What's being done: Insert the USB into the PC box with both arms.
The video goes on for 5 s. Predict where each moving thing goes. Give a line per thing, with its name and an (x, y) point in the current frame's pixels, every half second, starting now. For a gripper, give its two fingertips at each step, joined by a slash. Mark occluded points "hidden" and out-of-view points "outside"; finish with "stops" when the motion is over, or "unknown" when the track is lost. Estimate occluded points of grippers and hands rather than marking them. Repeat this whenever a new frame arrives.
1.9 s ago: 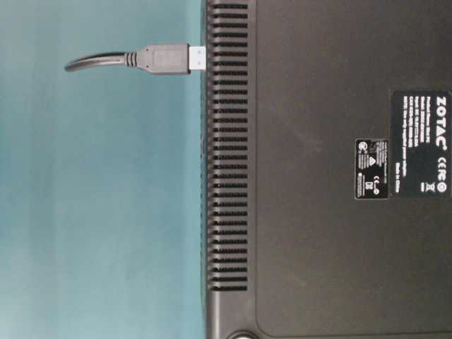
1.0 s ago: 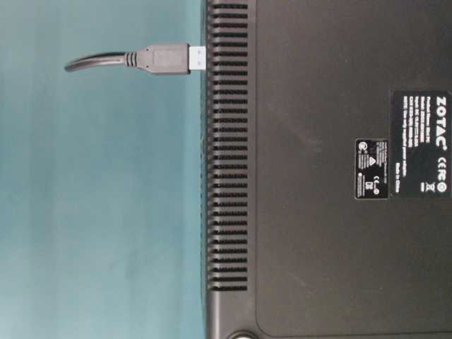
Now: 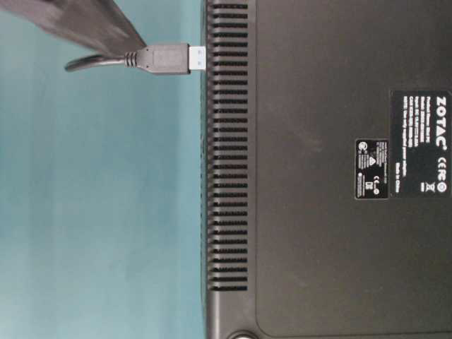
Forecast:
black USB cable plug: (168, 59) (168, 59) (168, 59) (160, 61) (137, 97) (143, 130) (150, 139) (155, 144) (160, 149) stops
black robot gripper: (129, 47)/(145, 59) (147, 57)/(162, 69) (168, 62)/(176, 72) (164, 62)/(163, 69) (142, 98)/(141, 104) (151, 130)/(150, 135) (159, 139)/(156, 144) (164, 144)/(161, 149) (169, 148)/(165, 153) stops

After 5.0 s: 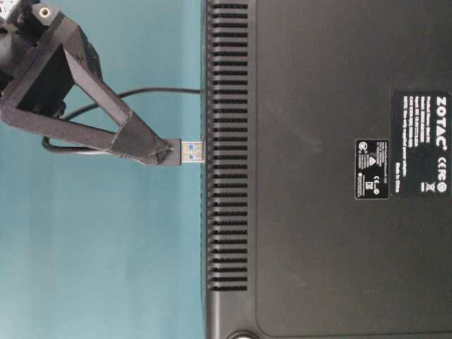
black USB cable plug: (162, 152) (164, 146) (174, 146) (176, 147) (178, 148) stops
black robot gripper: (169, 150)/(165, 156) (172, 145)/(169, 150) (184, 144)/(180, 150) (187, 147)/(183, 151) (189, 148)/(185, 153) (196, 144)/(186, 152) (183, 144)/(174, 152) (158, 149)/(154, 154) (144, 151)/(141, 155) (143, 151)/(140, 156) (148, 154)/(145, 158)

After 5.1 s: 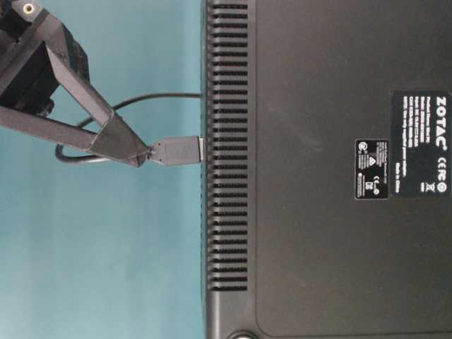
black robot gripper: (149, 154)/(145, 158) (151, 150)/(148, 155) (157, 150)/(154, 155) (159, 146)/(155, 152) (162, 152)/(158, 157) (165, 152)/(161, 157) (168, 151)/(163, 156) (170, 150)/(165, 155) (153, 135)/(158, 129) (108, 93)/(116, 91) (82, 42)/(89, 40)

